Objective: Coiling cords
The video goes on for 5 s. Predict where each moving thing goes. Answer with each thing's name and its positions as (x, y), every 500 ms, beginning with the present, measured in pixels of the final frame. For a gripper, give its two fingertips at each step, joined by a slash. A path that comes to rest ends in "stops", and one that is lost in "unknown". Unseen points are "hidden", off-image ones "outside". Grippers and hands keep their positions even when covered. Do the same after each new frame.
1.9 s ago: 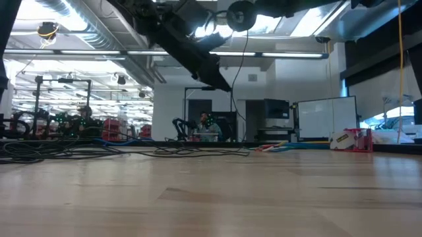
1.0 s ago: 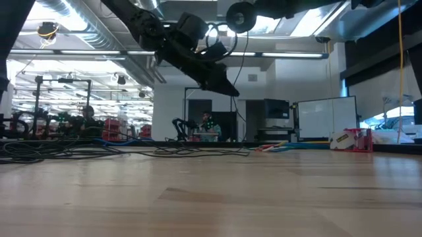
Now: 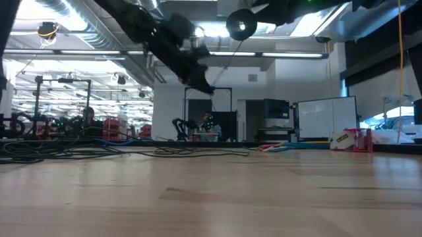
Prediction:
black spool: (241, 24) (239, 39) (237, 62) (233, 54) (233, 53) (233, 52) (234, 49) (237, 41) (241, 29) (246, 15) (247, 12)
robot's left gripper: (211, 93)/(211, 93) (198, 48)/(198, 48) (209, 25)/(209, 25) (245, 34)/(245, 34) (250, 72)/(250, 72) (256, 45)/(256, 45) (252, 63)/(252, 63) (240, 82)/(240, 82) (239, 87)/(239, 87) (239, 87)/(239, 87) (256, 89)/(259, 87)
robot's right gripper: (249, 19)/(250, 19) (247, 34)/(247, 34) (245, 57)/(245, 57) (241, 49)/(241, 49) (238, 44)/(238, 44) (237, 50)/(237, 50) (236, 45)/(237, 45) (241, 32)/(241, 32) (252, 13)/(253, 13) (256, 9)/(256, 9) (255, 9)/(255, 9)

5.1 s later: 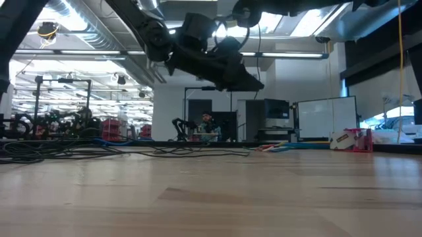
black spool: (247, 12) (247, 12) (245, 11) (245, 20) (245, 18) (245, 21) (241, 34) (239, 34) (237, 29) (233, 21) (233, 20)
robot's left gripper: (258, 88)/(262, 87) (259, 87)/(262, 85) (260, 87)/(260, 87) (239, 101)/(239, 101) (216, 55)/(216, 55) (203, 23)/(203, 23) outside (250, 8)/(250, 8) (255, 42)/(256, 42) stops
robot's right gripper: (255, 9)/(255, 9) (255, 8)/(255, 8) (254, 7)/(254, 7) (254, 13)/(254, 13) (254, 11)/(254, 11) (254, 15)/(254, 15) (249, 33)/(250, 32) (248, 32)/(248, 32) (247, 29)/(247, 29) (243, 22)/(243, 22) (240, 17)/(240, 17)

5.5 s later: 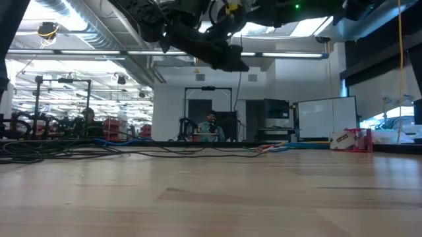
robot's left gripper: (246, 70)/(247, 70) (240, 87)/(240, 87) (236, 93)/(239, 94) (242, 93)/(243, 93) (241, 95)/(242, 95) (246, 99)/(247, 100) (241, 96)/(242, 97) (247, 95)/(248, 95) (249, 91)/(250, 91) (250, 90)/(250, 90) (241, 101)/(241, 101)

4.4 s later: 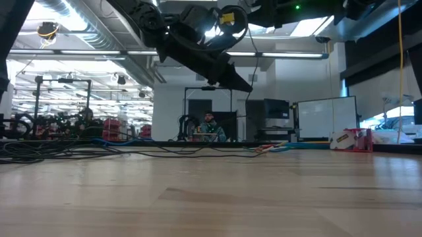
black spool: (232, 19) (232, 19) (232, 19) (232, 19) (232, 19) (232, 20) (232, 21) (234, 25) (236, 30) stops
robot's left gripper: (250, 90)/(250, 90) (241, 101)/(242, 101) (243, 100)/(244, 100) (244, 98)/(246, 98) (248, 94)/(249, 94) (237, 102)/(238, 102) (214, 83)/(214, 83) (197, 37)/(197, 37) (212, 2)/(212, 2) (245, 9)/(245, 9) (257, 38)/(258, 38)
robot's right gripper: (241, 20)/(241, 20) (241, 21)/(241, 21) (241, 20)/(241, 20) (241, 20)/(241, 20) (241, 20)/(241, 20) (241, 21)/(241, 21) (242, 21)/(242, 21) (241, 22)/(241, 22) (245, 31)/(245, 31) stops

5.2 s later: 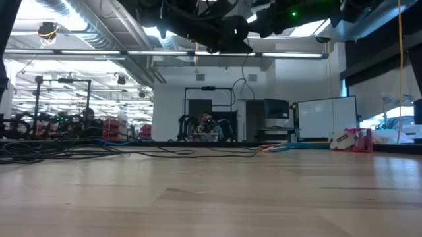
black spool: (235, 29) (235, 26) (236, 24) stops
robot's left gripper: (251, 52)/(251, 52) (238, 71)/(239, 71) (234, 78)/(235, 78) (222, 102)/(223, 102) (198, 133)/(198, 133) (185, 142)/(185, 142) (190, 113)/(190, 113) (177, 96)/(178, 96) (209, 65)/(212, 63) (254, 70)/(260, 69) (252, 72)/(257, 71)
robot's right gripper: (243, 28)/(243, 28) (244, 24)/(244, 24) (245, 22)/(245, 22) stops

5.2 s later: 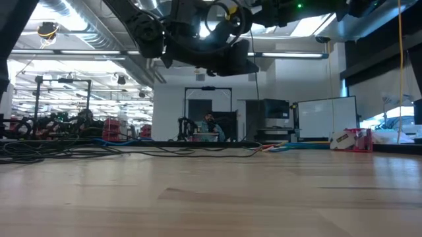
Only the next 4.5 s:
thin black cord: (118, 145) (117, 145) (109, 141) (108, 136) (112, 135) stops
robot's left gripper: (254, 71)/(257, 71) (235, 89)/(235, 89) (208, 53)/(208, 53) (207, 13)/(207, 13) outside outside (248, 7)/(253, 8) (251, 24)/(255, 27) (238, 25)/(241, 28) (236, 21)/(239, 23)

